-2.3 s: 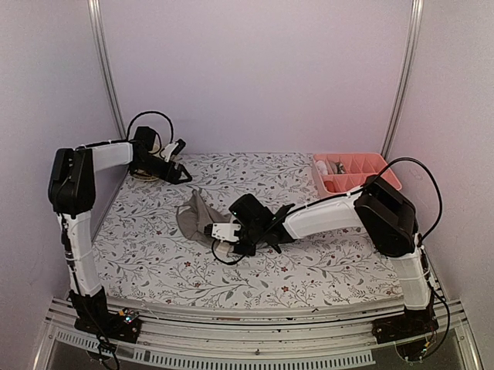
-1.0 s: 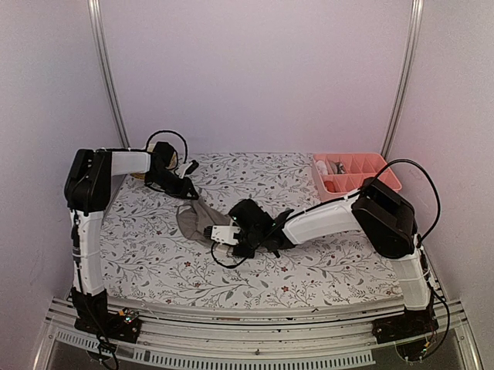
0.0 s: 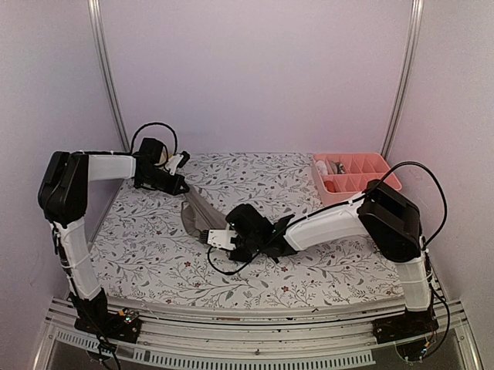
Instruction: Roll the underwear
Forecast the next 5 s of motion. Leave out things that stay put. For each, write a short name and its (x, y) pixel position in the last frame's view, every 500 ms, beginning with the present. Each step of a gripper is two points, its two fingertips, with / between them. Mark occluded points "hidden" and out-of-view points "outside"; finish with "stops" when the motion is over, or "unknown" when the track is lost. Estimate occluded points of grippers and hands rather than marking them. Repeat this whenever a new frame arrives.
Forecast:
robot's left gripper: (187, 190)/(187, 190) (183, 202)/(184, 202) (176, 197)/(188, 202) (171, 174)/(189, 183) (199, 192)/(203, 195) (201, 212)/(204, 214) (200, 215)/(204, 218) (197, 213)/(203, 217) (185, 192)/(197, 201) (179, 181)/(195, 193) (175, 198)/(190, 206)
robot's right gripper: (226, 245)/(226, 243) (223, 250)/(224, 245) (222, 260)/(225, 238) (217, 241)/(224, 220) (226, 209)/(228, 207) (222, 226)/(224, 224) (229, 232)/(231, 231) (231, 228)/(233, 227) (231, 215)/(240, 206) (231, 223)/(248, 207) (236, 220)/(256, 212)

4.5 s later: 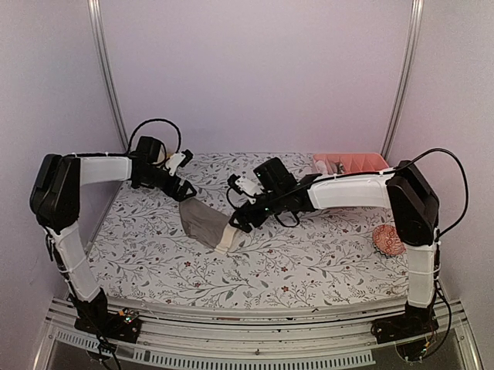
robot's left gripper: (179, 181)/(195, 193) (175, 198)/(190, 206) (167, 167)/(181, 186) (186, 210)/(180, 237) (197, 230)/(189, 246) (194, 233)/(192, 235) (198, 233)/(198, 233) (198, 239)/(198, 239) stops
robot's right gripper: (231, 223)/(248, 207) (236, 220)/(256, 212) (231, 236)/(247, 210) (233, 250)/(242, 218) (237, 237)/(250, 205) (238, 237)/(253, 204) (241, 262)/(246, 227) (226, 264)/(227, 234) (214, 256)/(213, 229) (219, 254)/(219, 228) (230, 253)/(230, 232)

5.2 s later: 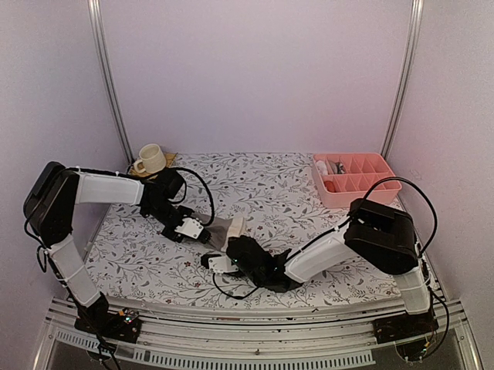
robot's left gripper: (198, 239)/(198, 239) (197, 239)/(197, 240) (194, 241)/(192, 243) (194, 237)/(192, 241) (198, 235)/(191, 246) (202, 219)/(194, 239) (205, 220)/(196, 242) (208, 222)/(202, 241) (208, 222)/(207, 225) (208, 219)/(207, 224) (208, 216)/(207, 221)
robot's right gripper: (232, 253)/(232, 239) (233, 252)/(233, 249) (231, 255)/(231, 254) (233, 261)/(233, 260) (239, 245)/(239, 244) (236, 242)/(237, 241) (241, 239)/(242, 239) (243, 235)/(244, 235) (245, 232)/(245, 232) (247, 227)/(248, 227) (249, 223)/(253, 224)

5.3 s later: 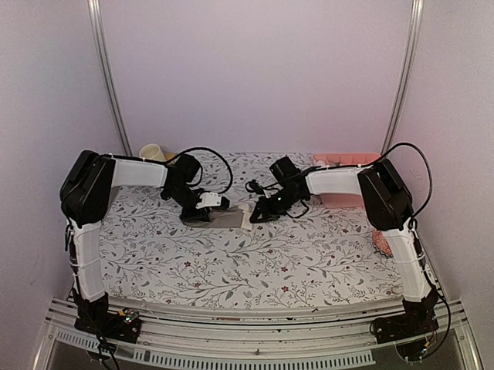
grey underwear with cream waistband: (218, 218) (217, 217) (215, 217) (213, 214) stops
robot's left gripper: (208, 216)/(207, 221) (207, 213)/(206, 221) (205, 211)/(204, 221) (202, 207)/(201, 220) (194, 178)/(194, 202) (212, 186)/(213, 207) (214, 193)/(216, 210) stops
robot's right gripper: (252, 221)/(255, 220) (246, 217)/(252, 217) (245, 213)/(247, 213) (243, 209)/(243, 209) (238, 201)/(238, 201) (239, 203)/(239, 203) (242, 203)/(243, 203) (244, 204)/(250, 204) (239, 197)/(244, 198) (235, 206)/(238, 207) (234, 206)/(237, 207)

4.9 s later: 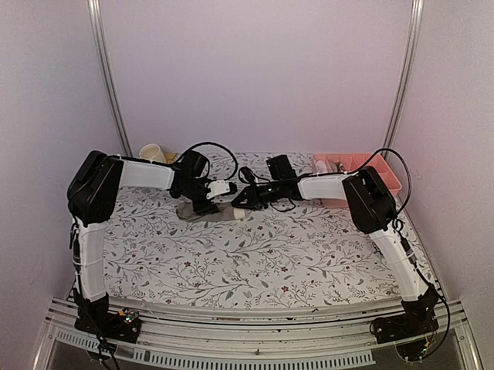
grey underwear with cream waistband: (211, 211) (211, 212) (211, 211) (211, 212) (212, 211) (212, 211) (212, 211) (214, 215) (226, 229) (232, 234) (233, 234)
robot's left gripper: (214, 196)/(217, 211) (214, 195)/(216, 212) (199, 189)/(204, 207) (192, 194)/(197, 212) (184, 188)/(190, 207) (179, 179)/(187, 198) (174, 177)/(183, 195) (178, 196)/(183, 214) (204, 225)/(204, 246) (219, 236)/(217, 259) (210, 228)/(207, 255)
robot's right gripper: (233, 204)/(236, 205) (237, 204)/(239, 205) (238, 205)/(240, 206) (238, 205)/(240, 206) (238, 205)/(241, 206) (238, 197)/(242, 198) (233, 188)/(238, 188) (246, 204)/(251, 203) (266, 214)/(273, 212) (276, 229)/(288, 213) (251, 273)/(252, 240)

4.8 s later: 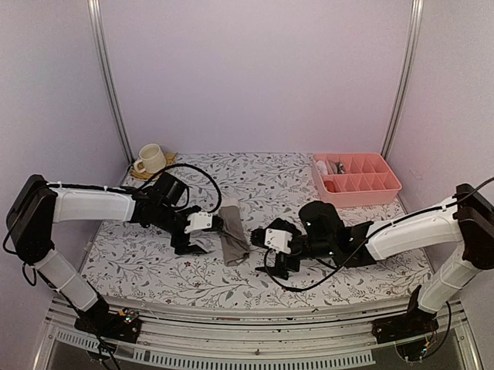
robot's left gripper: (208, 226)/(205, 253) (209, 227)/(207, 255) (207, 225)/(206, 254) (200, 225)/(197, 255) (196, 251)/(192, 269) (210, 251)/(205, 265) (217, 250)/(213, 264) (221, 253)/(219, 261) (226, 257)/(226, 257) (235, 259)/(235, 260) (235, 261)/(235, 262)
robot's right gripper: (257, 268)/(262, 233) (243, 266)/(241, 236) (235, 262)/(233, 249) (227, 256)/(226, 254) (227, 255)/(227, 254) (227, 257)/(228, 256) (230, 256)/(230, 255) (229, 255)/(229, 255) (232, 258)/(233, 254) (253, 257)/(257, 246) (261, 271)/(266, 247)

